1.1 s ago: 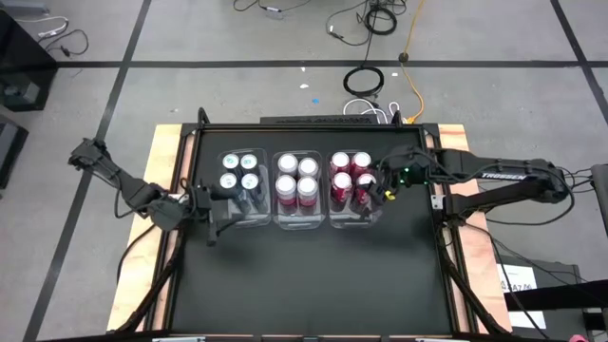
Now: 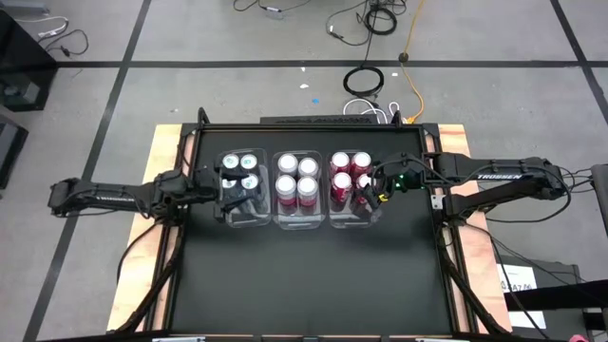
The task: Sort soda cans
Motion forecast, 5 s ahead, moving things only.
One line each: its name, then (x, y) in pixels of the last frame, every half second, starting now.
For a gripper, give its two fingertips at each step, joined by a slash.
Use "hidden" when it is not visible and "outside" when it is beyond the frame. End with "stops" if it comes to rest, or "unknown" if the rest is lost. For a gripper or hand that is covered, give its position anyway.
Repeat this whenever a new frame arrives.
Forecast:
left gripper: (248, 176)/(250, 197) (241, 181)/(243, 201) (238, 185)/(239, 205) stops
right gripper: (357, 189)/(363, 203) (357, 189)/(363, 203) (358, 185)/(362, 208) (358, 185)/(362, 209) (361, 182)/(361, 207) (365, 183)/(364, 207) (370, 187)/(369, 209) (377, 186)/(377, 208) (383, 184)/(383, 208) stops

